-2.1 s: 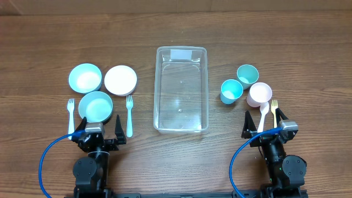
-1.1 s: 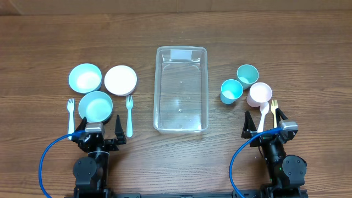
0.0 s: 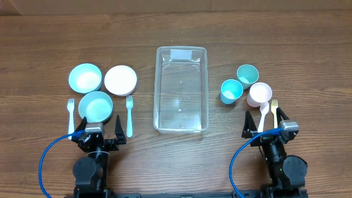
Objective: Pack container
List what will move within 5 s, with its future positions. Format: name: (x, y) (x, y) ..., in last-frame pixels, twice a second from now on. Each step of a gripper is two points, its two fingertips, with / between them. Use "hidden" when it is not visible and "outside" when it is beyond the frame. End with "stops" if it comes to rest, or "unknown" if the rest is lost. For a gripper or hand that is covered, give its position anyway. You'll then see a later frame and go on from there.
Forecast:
pale pink cup: (259, 95) (259, 95) (259, 95) (259, 95) (259, 95) (259, 95) (259, 95) (260, 91) (252, 86) (232, 82) (213, 78)
robot's right gripper: (248, 111)/(276, 109) (263, 97)/(299, 94) (246, 81)/(275, 79) (268, 82)/(298, 88) (269, 86)/(289, 91) (263, 89)/(280, 94) (263, 95)/(270, 97) (266, 97)/(266, 97) (276, 86)/(276, 86) (254, 84)/(254, 84) (213, 73)/(213, 73)

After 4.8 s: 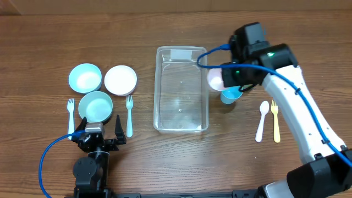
pale pink cup: (219, 79) (205, 76) (190, 74) (186, 74) (186, 75) (186, 78) stops
robot's right gripper: (227, 78)/(227, 78) (206, 65)/(206, 65) (192, 65)/(192, 65) (196, 71)/(196, 71) (197, 72)/(197, 72) (196, 76)/(197, 76) (191, 79)/(199, 77) (193, 62)/(204, 60) (251, 63)/(263, 66) (249, 78)/(259, 82) (254, 81)/(254, 81)

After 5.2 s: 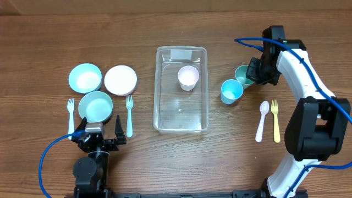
green cup: (245, 77) (252, 54) (210, 60) (192, 66) (190, 72) (189, 76) stops
blue cup: (232, 91) (232, 91) (232, 91) (232, 91) (232, 91) (232, 91) (232, 91) (232, 91) (233, 80) (229, 66) (201, 58)
robot's right gripper: (254, 80)/(254, 80) (262, 57)/(262, 57) (213, 64)/(213, 64) (204, 63)/(204, 63) (198, 71)/(198, 71) (195, 72)/(206, 71) (237, 74)/(249, 76) (235, 89)/(246, 90) (240, 92)/(241, 92) (244, 63)/(244, 63) (212, 59)/(212, 59)

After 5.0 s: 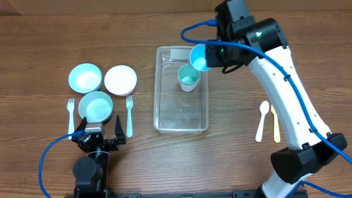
blue cup: (202, 58) (196, 62) (192, 67) (190, 73) stops
robot's left gripper: (87, 118)/(117, 116) (87, 118)/(117, 116) (87, 118)/(117, 116) (87, 118)/(117, 116) (87, 118)/(117, 116) (87, 118)/(117, 116) (90, 113)/(120, 114) (69, 110)/(105, 107) (72, 95)/(108, 93) (71, 130)/(97, 110) (70, 125)/(87, 108)
robot's right gripper: (214, 58)/(214, 58) (205, 63)/(205, 63) (203, 68)/(203, 68) (194, 69)/(212, 68) (221, 69)/(249, 73) (254, 68)/(282, 77) (254, 64)/(282, 74) stops

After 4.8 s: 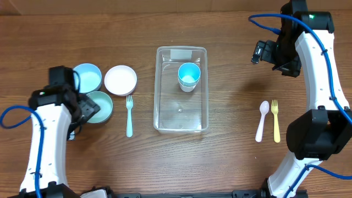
mint green bowl: (96, 107) (96, 107) (96, 107) (99, 105) (102, 107) (99, 105) (142, 90) (178, 99) (182, 107) stops
robot's left gripper: (70, 132)/(91, 112) (75, 118)/(90, 105) (82, 121)/(95, 110) (88, 119)/(94, 114) (92, 118)/(92, 118) (91, 124)/(91, 124) (119, 91)/(119, 91) (161, 100)/(161, 99) (160, 100)/(169, 100) (120, 87)/(144, 81) (108, 92)/(127, 78)

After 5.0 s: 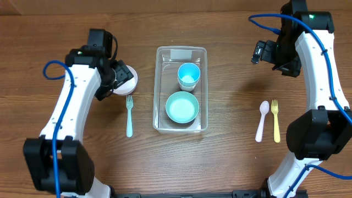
pinkish white bowl: (121, 80) (121, 80) (122, 80) (126, 80) (135, 81) (164, 84) (182, 106) stops
robot's left gripper: (108, 92)/(127, 78) (108, 97)/(124, 83) (113, 97)/(124, 87) (119, 91)/(119, 91) (114, 82)/(114, 82) (138, 78)/(139, 78) (168, 95)/(169, 95) (150, 88)/(159, 87) (82, 73)/(107, 68) (86, 73)/(110, 74) (96, 80)/(112, 81)

